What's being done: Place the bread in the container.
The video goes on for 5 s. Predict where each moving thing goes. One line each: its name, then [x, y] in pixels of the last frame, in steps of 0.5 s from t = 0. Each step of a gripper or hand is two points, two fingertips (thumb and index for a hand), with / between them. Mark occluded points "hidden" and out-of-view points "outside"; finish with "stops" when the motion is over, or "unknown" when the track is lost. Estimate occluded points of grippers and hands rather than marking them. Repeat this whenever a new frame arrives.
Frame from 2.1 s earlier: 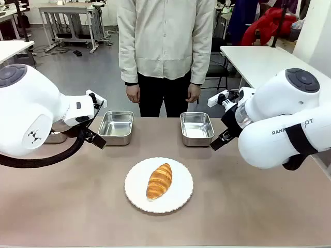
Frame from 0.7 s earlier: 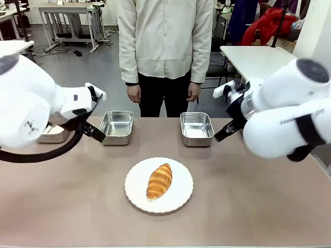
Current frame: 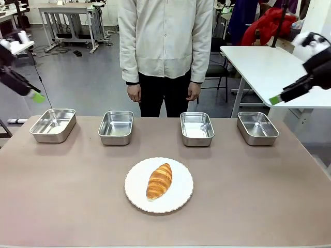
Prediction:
robot's left gripper: [47, 104]/[44, 96] [22, 107]/[24, 98] [26, 107]/[28, 98] [2, 92]/[1, 83] [0, 82]/outside [6, 78]/[1, 70] [9, 78]/[3, 71] stops
robot's right gripper: [284, 93]/[271, 102] [293, 97]/[283, 105] [294, 97]/[283, 106] [311, 88]/[302, 96] [321, 88]/[312, 93] [321, 87]/[312, 91] stops

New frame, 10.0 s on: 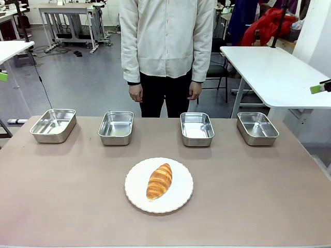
hand on the left: [141, 100]/[140, 102] [141, 100]/[140, 102] [141, 100]/[140, 102] [141, 100]/[139, 102] [141, 99]/[140, 102] [142, 98]/[141, 101] [143, 98]/[142, 100] [151, 97]/[150, 99] [156, 96]/[155, 99] [156, 97]/[155, 100] [145, 98]/[144, 101]
hand on the right: [190, 96]/[188, 99] [190, 96]/[188, 99] [190, 96]/[188, 99] [190, 95]/[187, 98] [190, 97]/[189, 100] [191, 100]/[193, 104] [192, 104]/[196, 108] [192, 103]/[194, 111] stops
robot's right gripper: [322, 86]/[312, 90] [322, 86]/[312, 90] [322, 86]/[312, 90] [322, 86]/[312, 90] [322, 86]/[312, 90] [322, 86]/[312, 90] [322, 86]/[312, 90] [322, 86]/[312, 90] [322, 86]/[312, 90] [322, 86]/[312, 90] [313, 82]/[302, 85]

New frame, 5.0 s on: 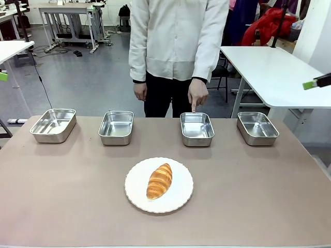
hand on the left: [145, 98]/[144, 101] [134, 102]/[132, 104] [135, 101]/[133, 104] [136, 100]/[135, 103] stops
robot's right gripper: [313, 82]/[302, 85] [244, 83]/[229, 86] [194, 106]/[170, 108] [195, 121]/[170, 118] [191, 127]/[166, 126] [179, 157]/[151, 150] [180, 178]/[153, 170] [178, 186]/[152, 178] [172, 184]/[147, 175] stops

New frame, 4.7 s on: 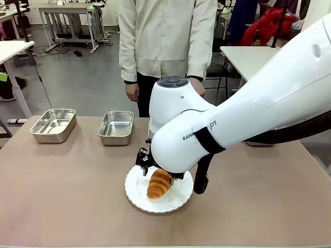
golden croissant: [160, 182] [160, 182] [160, 182] [160, 182] [160, 182] [160, 177] [164, 166] [183, 136] [200, 117] [200, 120] [198, 122]
robot's right gripper: [171, 184]/[146, 175] [173, 186]/[148, 177] [175, 189]/[150, 180] [171, 190]/[152, 184] [168, 190]/[154, 185] [165, 188]/[156, 185] [168, 173]/[159, 170] [188, 134]/[179, 134] [203, 120]/[195, 120] [203, 126]/[196, 125] [207, 123]/[188, 122]

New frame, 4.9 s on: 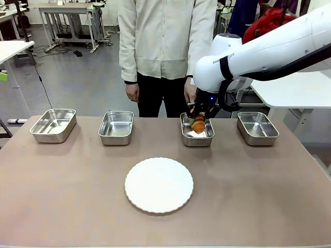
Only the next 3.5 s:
golden croissant: [198, 122] [199, 125] [201, 127] stops
hand on the right: [187, 102]/[193, 112] [187, 101]/[193, 111] [187, 100]/[193, 111] [186, 99]/[191, 109] [183, 99]/[187, 105] [185, 98]/[187, 103] [189, 98]/[189, 102] [192, 98]/[190, 101]
robot's right gripper: [207, 124]/[188, 123] [207, 122]/[188, 121] [207, 122]/[187, 121] [207, 122]/[187, 121] [209, 118]/[189, 117] [230, 115]/[206, 118] [239, 133]/[214, 137] [240, 134]/[214, 137]

